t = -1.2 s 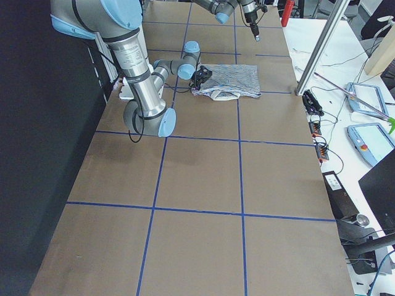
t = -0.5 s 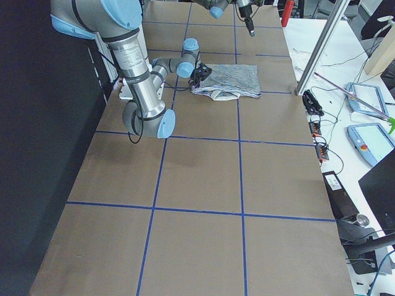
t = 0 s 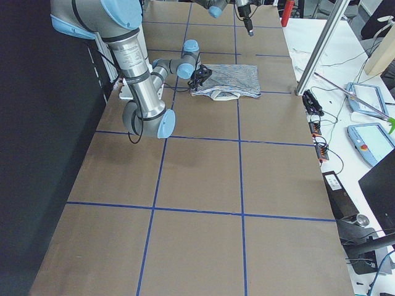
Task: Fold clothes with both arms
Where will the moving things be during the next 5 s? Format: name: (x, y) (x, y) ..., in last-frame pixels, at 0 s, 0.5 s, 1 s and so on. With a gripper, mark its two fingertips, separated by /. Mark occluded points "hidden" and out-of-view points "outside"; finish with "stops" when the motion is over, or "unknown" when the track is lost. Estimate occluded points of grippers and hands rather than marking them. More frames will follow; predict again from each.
robot's left gripper: (250, 36)/(251, 37) (249, 36)/(251, 37) (249, 36)/(251, 37) (249, 36)/(251, 37) (249, 35)/(250, 37) (248, 34)/(250, 36) (241, 35)/(243, 36) (224, 43)/(226, 44) (206, 54)/(209, 56) (194, 63)/(197, 65) (187, 65)/(190, 68)

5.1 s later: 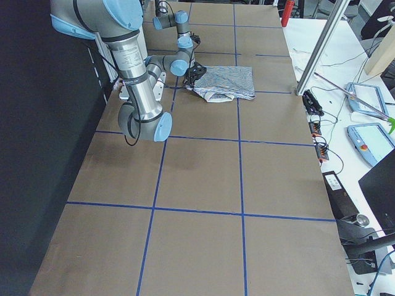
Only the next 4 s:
striped shirt: (222, 83) (221, 83) (220, 83) (221, 83) (225, 84) (229, 84) (232, 85) stops
robot's left gripper: (187, 66)/(189, 68) (186, 67)/(188, 69) (187, 68)/(187, 68) (186, 60)/(186, 60) (215, 55)/(215, 55) (238, 57)/(239, 57) (249, 62)/(250, 63) (256, 59)/(258, 61) (253, 64)/(253, 64)
robot's right gripper: (193, 87)/(193, 87) (193, 87)/(193, 87) (193, 87)/(193, 87) (189, 83)/(189, 84) (207, 80)/(207, 80) (232, 82)/(232, 82) (247, 90)/(245, 91) (261, 83)/(253, 91) (265, 77)/(256, 87)

